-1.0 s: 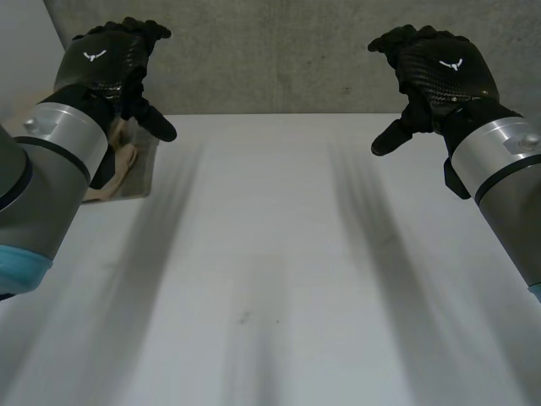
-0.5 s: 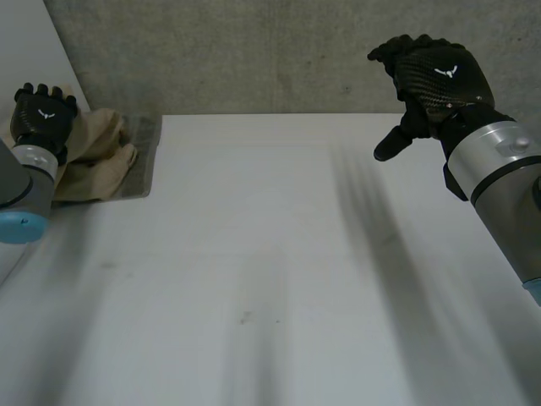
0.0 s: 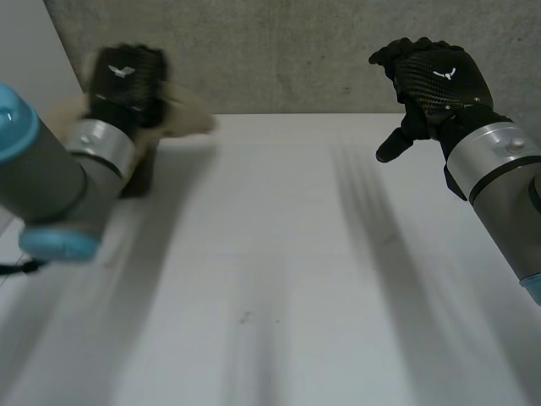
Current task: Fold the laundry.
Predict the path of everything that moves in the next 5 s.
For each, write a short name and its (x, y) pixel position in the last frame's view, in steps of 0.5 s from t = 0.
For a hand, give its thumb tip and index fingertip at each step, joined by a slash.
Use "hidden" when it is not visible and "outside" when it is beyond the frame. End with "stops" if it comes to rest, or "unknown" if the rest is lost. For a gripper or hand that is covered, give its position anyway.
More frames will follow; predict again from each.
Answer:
tan shorts: (118, 134) (242, 259) (242, 259) (240, 240) (237, 219) (244, 207) (291, 204) (273, 62) (267, 208) (267, 217) (268, 218)
left black-gloved robot hand: (159, 100)/(163, 72) (244, 219)/(266, 127) (291, 268)/(322, 200) (301, 213)/(324, 176) (270, 145)/(283, 120) (232, 123)/(244, 98) (218, 147)/(224, 127) outside (200, 234)/(205, 214) (211, 244)/(243, 171) (200, 245)/(219, 217)
right black-gloved robot hand: (381, 158)/(371, 61) (393, 167)/(375, 78) (429, 232)/(396, 162) (428, 246)/(395, 181) (381, 226)/(361, 174) (339, 204)/(330, 173) (367, 169)/(355, 146) outside (342, 233)/(327, 211) (348, 260)/(330, 233) (353, 260)/(336, 233)

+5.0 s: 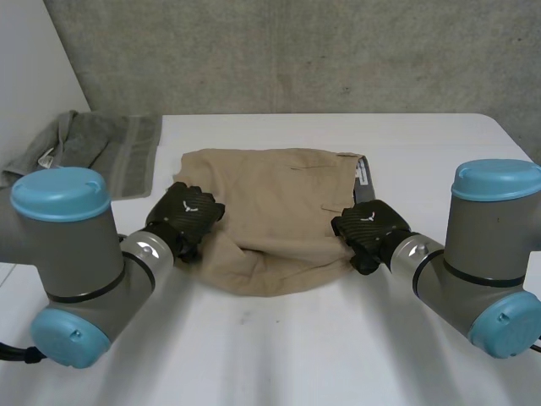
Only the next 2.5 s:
tan shorts: (268, 218) (246, 198) (264, 204) (271, 59) (275, 187) (287, 264)
left black-gloved robot hand: (200, 245)/(219, 217) (161, 173)/(170, 151) (168, 216)/(175, 195) outside (182, 209)/(188, 192) (161, 346)/(176, 325)
right black-gloved robot hand: (353, 260)/(336, 233) (374, 217)/(360, 189) (393, 228)/(374, 198) outside (365, 203)/(351, 182) (404, 315)/(378, 293)

